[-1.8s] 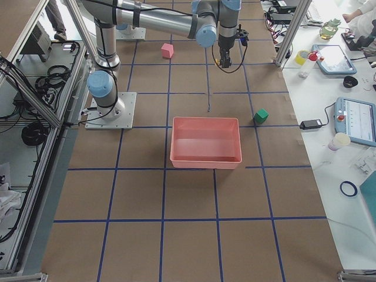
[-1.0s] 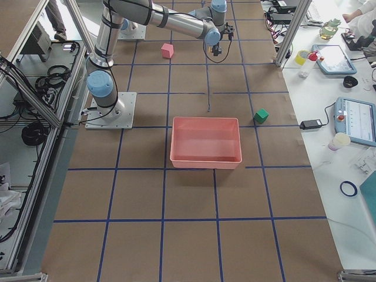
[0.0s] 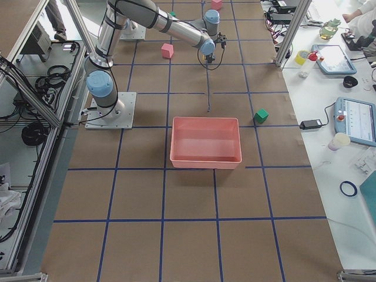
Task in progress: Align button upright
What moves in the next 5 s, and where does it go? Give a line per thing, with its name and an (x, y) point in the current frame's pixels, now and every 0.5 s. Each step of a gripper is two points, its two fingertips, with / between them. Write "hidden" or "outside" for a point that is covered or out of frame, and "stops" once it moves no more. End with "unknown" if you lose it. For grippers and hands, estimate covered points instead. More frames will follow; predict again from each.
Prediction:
robot's left gripper: outside outside outside outside (197, 17)/(198, 24) (198, 36)/(199, 44) (200, 46)/(200, 55) (203, 51)/(203, 60) (203, 54)/(203, 62) (204, 54)/(204, 62) (205, 56)/(205, 61)
robot's right gripper: (208, 58)/(208, 63) (207, 55)/(207, 62) (210, 46)/(211, 56) (205, 43)/(205, 55) (198, 39)/(198, 51) stops

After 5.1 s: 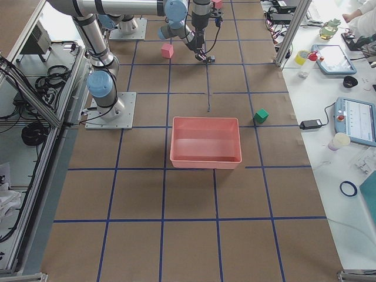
yellow-capped black push button: (209, 59) (213, 56) (218, 47) (216, 47) (213, 49) (211, 51) (210, 54) (209, 57) stops
robot's left gripper: (205, 56)/(205, 61) (210, 53)/(210, 57) (216, 43)/(217, 47) (210, 45)/(214, 47) (210, 46)/(216, 47) (206, 52)/(212, 54) (204, 55)/(210, 56) (205, 53)/(212, 55) (206, 42)/(219, 44) (212, 25)/(221, 29) (211, 6)/(213, 12)

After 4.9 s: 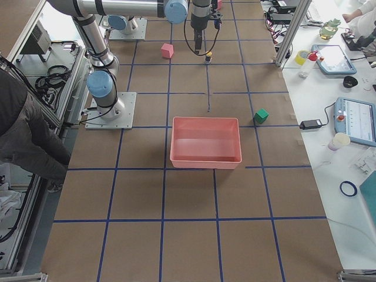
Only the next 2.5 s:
robot's left gripper: (212, 8)/(214, 15) outside/(206, 1) outside stops

